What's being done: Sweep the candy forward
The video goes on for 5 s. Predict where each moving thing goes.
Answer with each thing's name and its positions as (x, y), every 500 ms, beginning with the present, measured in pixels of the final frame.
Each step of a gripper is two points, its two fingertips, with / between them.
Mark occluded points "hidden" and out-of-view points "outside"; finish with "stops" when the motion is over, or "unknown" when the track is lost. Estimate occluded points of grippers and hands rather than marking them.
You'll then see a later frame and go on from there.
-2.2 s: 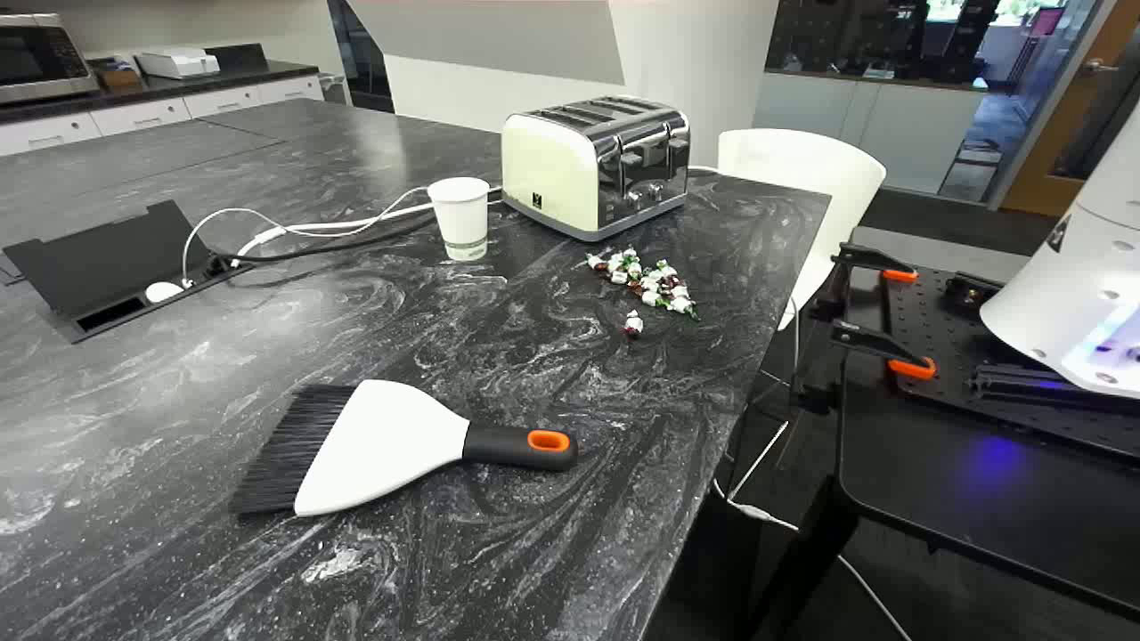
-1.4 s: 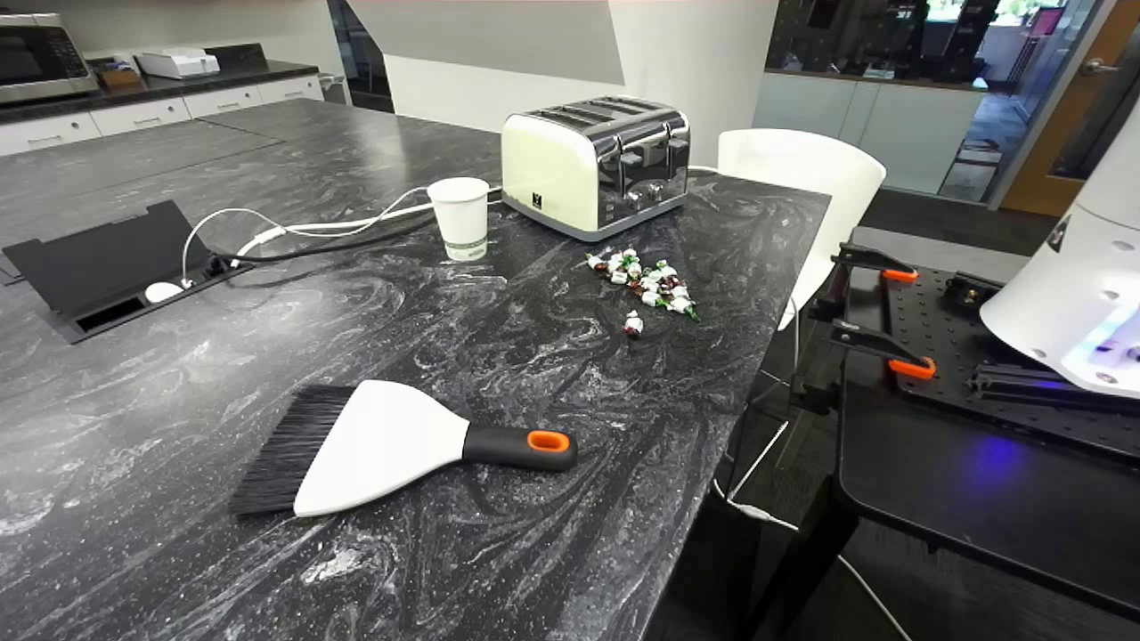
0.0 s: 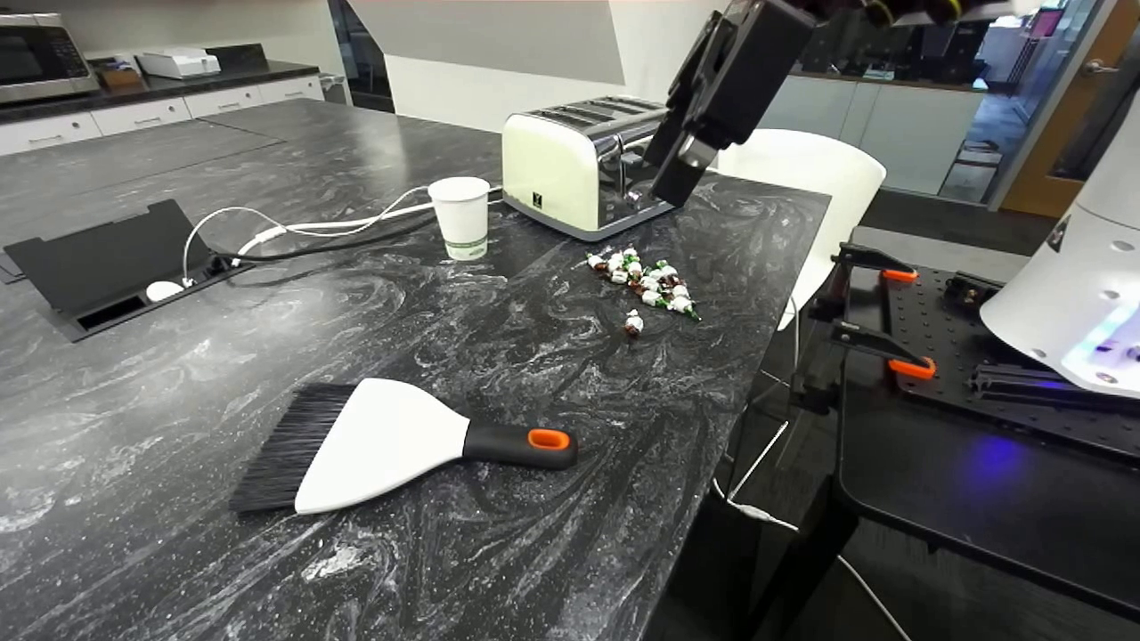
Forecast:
gripper: (651, 161)/(662, 194) (614, 187)/(615, 229) (636, 243)/(640, 301) (639, 283)/(644, 353) (614, 283)/(618, 351) (640, 293)/(682, 350) (608, 300)/(651, 343) (535, 248)/(549, 292) (541, 236)/(549, 288) (535, 284)/(540, 351) (490, 384)/(477, 474)

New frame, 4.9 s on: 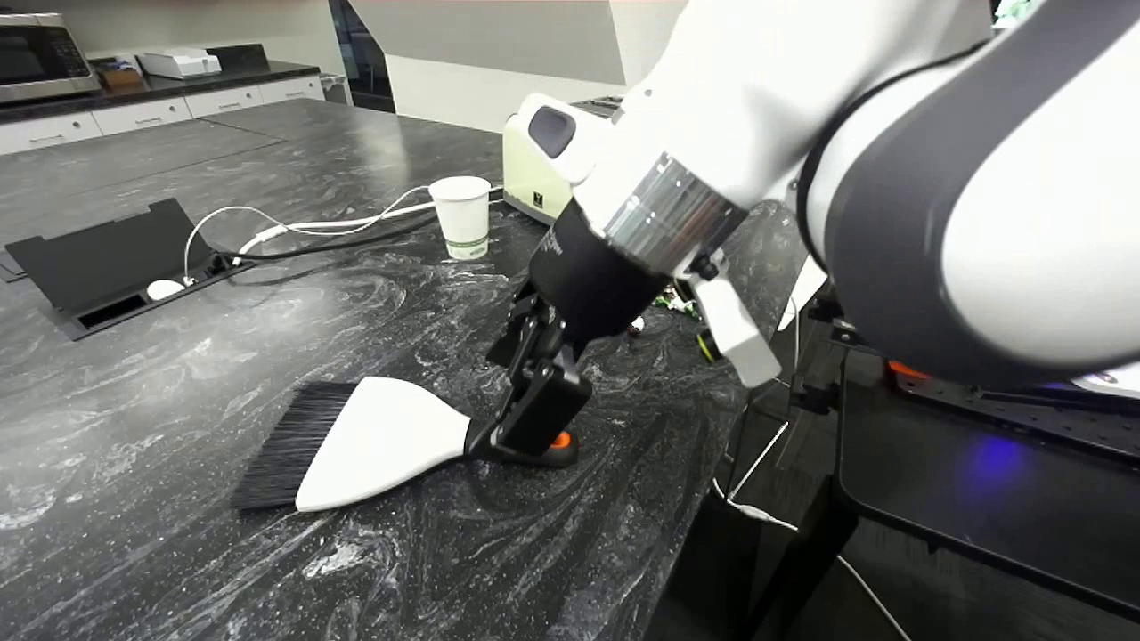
white hand brush with black handle: (392, 445) (392, 445) (392, 445) (392, 445) (392, 445) (391, 446) (395, 410) (430, 339) (495, 271) (540, 228) (560, 210)
gripper: (497, 356)/(487, 441) (488, 404)/(469, 496) (497, 378)/(478, 458) (498, 381)/(484, 457) (505, 392)/(495, 467) (506, 421)/(501, 467) (504, 418)/(500, 449) (521, 331)/(512, 356) (578, 264)/(569, 285) (621, 203)/(609, 223) (630, 200)/(618, 220)

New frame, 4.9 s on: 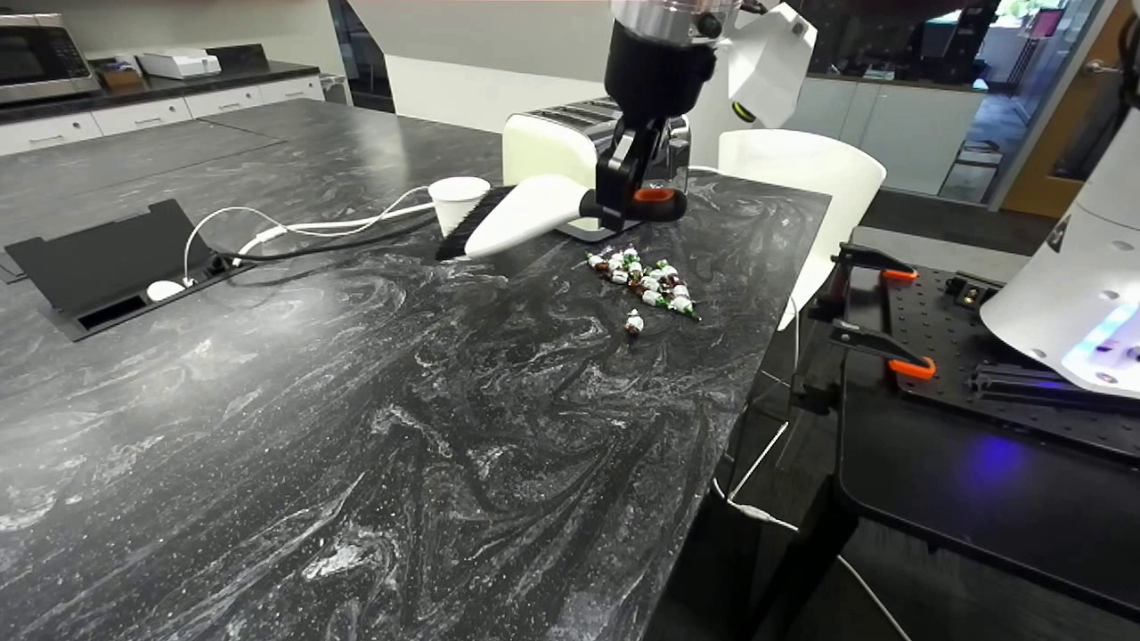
white hand brush with black handle: (543, 214) (605, 200) (645, 188) (655, 179) (661, 184) (657, 215) (654, 237) (669, 252) (691, 272) (663, 260) (623, 215)
pile of wrapped candies: (645, 287) (645, 287) (645, 287) (645, 287) (645, 287) (645, 288) (645, 288) (649, 299) (664, 322) (668, 333) (668, 333)
gripper: (622, 203)/(610, 223) (681, 177)/(666, 192) (703, 155)/(679, 159) (703, 144)/(674, 145) (710, 167)/(681, 169) (695, 207)/(667, 209) (697, 224)/(669, 227) (716, 236)/(686, 240) (746, 251)/(713, 258) (711, 241)/(674, 244) (670, 199)/(636, 197)

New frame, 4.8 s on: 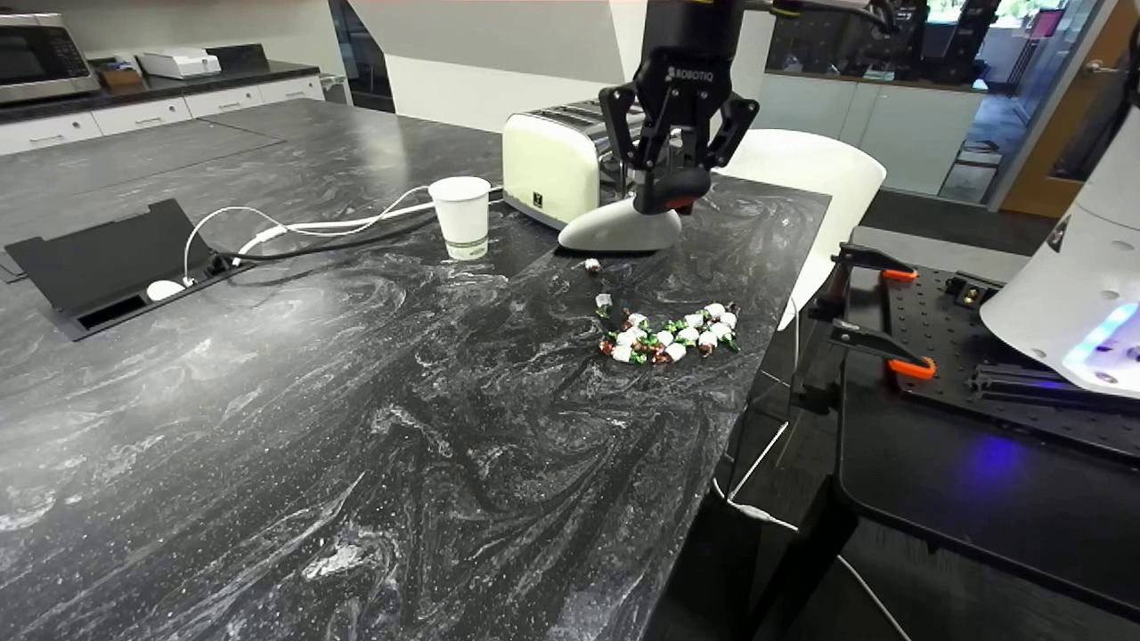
white hand brush with black handle: (629, 221) (615, 207) (593, 227) (606, 242) (625, 257) (647, 274) (607, 251) (609, 218) (605, 242) (610, 264) (622, 286)
gripper: (678, 210)/(643, 209) (658, 200)/(627, 198) (630, 223)/(601, 223) (635, 234)/(607, 238) (649, 225)/(620, 230) (706, 244)/(674, 250) (670, 234)/(637, 235) (656, 205)/(625, 204) (646, 232)/(617, 233) (643, 258)/(613, 259) (676, 282)/(643, 285)

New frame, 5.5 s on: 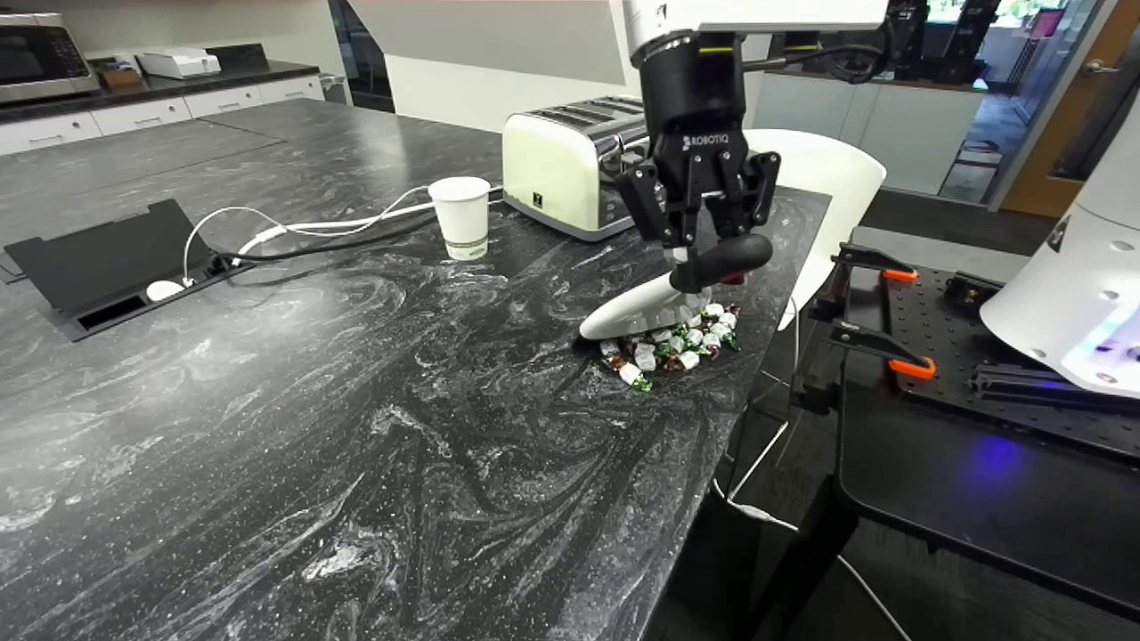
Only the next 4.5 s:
white hand brush with black handle: (661, 303) (621, 266) (538, 214) (464, 195) (407, 301) (365, 377) (354, 395) stops
gripper: (725, 284)/(689, 291) (692, 259)/(657, 264) (618, 213)/(587, 215) (555, 211)/(524, 218) (483, 299)/(450, 315) (445, 391)/(412, 412) (432, 414)/(398, 437) (435, 331)/(357, 370) (528, 232)/(463, 266) (640, 199)/(607, 232)

